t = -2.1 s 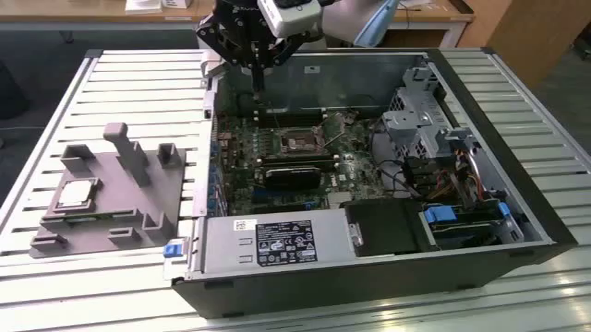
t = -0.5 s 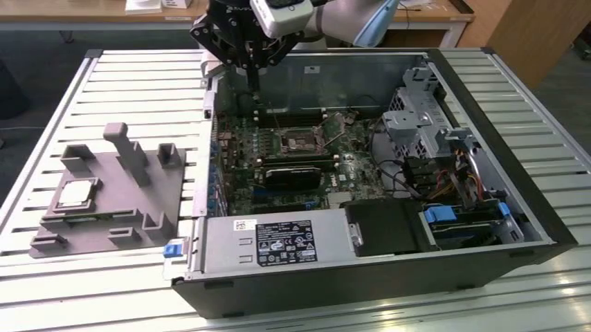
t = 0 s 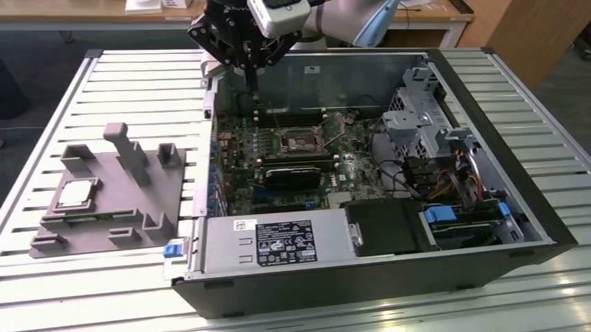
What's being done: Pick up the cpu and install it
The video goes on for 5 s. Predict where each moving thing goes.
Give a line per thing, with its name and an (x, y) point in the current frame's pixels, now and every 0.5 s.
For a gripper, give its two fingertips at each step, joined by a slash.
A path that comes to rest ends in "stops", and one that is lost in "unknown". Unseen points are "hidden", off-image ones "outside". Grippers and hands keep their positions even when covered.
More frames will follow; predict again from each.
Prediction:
gripper: (253, 96)/(253, 96) (252, 96)/(251, 96) (250, 96)/(250, 96) (248, 96)/(248, 96) (247, 96)/(246, 96) (243, 96)/(242, 96) (239, 96)/(239, 96) (235, 97)/(235, 97) (232, 97)/(231, 97) (228, 97)/(227, 97) (224, 97)/(224, 97)

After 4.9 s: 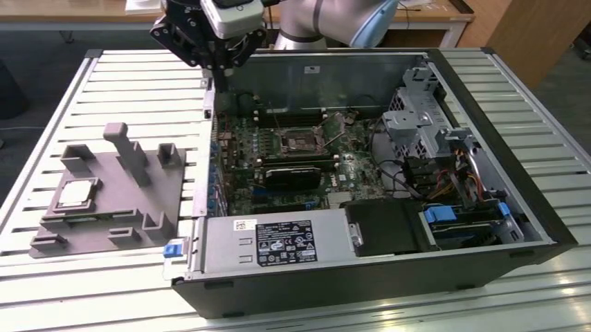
gripper: (225, 97)/(225, 97) (221, 97)/(221, 97) (218, 97)/(217, 97) (214, 97)/(213, 97) (210, 97)/(209, 97) (206, 98)/(206, 98) (202, 98)/(202, 98) (198, 98)/(198, 98) (194, 98)/(194, 98) (190, 98)/(189, 98) (185, 99)/(184, 99)

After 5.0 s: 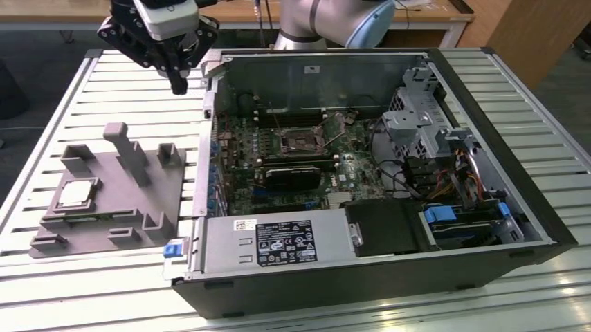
gripper: (185, 99)/(184, 99) (180, 99)/(180, 99) (176, 99)/(175, 99) (172, 99)/(171, 99) (168, 99)/(168, 99) (165, 100)/(164, 100) (161, 100)/(161, 100) (157, 100)/(157, 100) (154, 100)/(153, 100) (150, 100)/(150, 100) (147, 100)/(147, 100)

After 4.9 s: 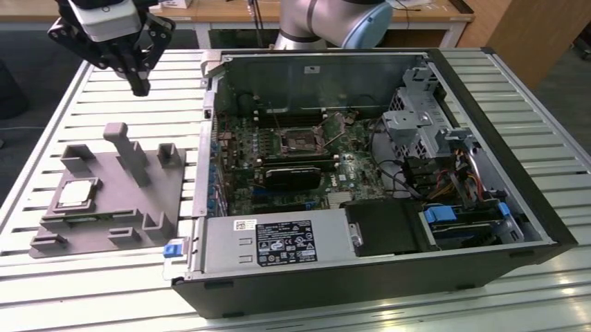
gripper: (148, 100)/(147, 100) (144, 100)/(144, 100) (141, 101)/(140, 101) (138, 101)/(137, 101) (135, 101)/(135, 101) (131, 101)/(131, 101) (127, 101)/(127, 101) (122, 102)/(121, 102) (114, 102)/(114, 102) (109, 102)/(109, 102) (104, 102)/(103, 102)

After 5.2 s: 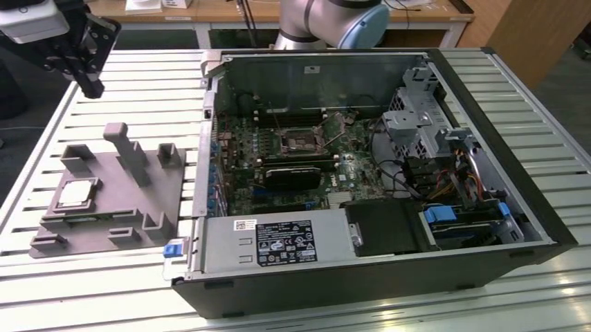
gripper: (102, 103)/(101, 103) (96, 103)/(96, 103) (92, 103)/(91, 103) (86, 104)/(86, 104) (81, 104)/(80, 104) (75, 104)/(75, 104) (68, 105)/(68, 105) (58, 105)/(57, 105) (45, 106)/(45, 106) (33, 107)/(32, 107) (19, 107)/(19, 107)

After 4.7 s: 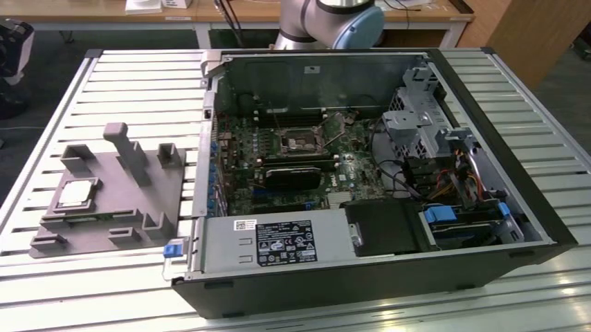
gripper: (28, 107)/(27, 107) (13, 108)/(13, 108) (3, 109)/(2, 109) outside outside (1, 114)/(1, 114) (5, 118)/(4, 118) (9, 122)/(8, 122) (11, 125)/(10, 125) (13, 127)/(12, 127) (14, 128)/(13, 128)

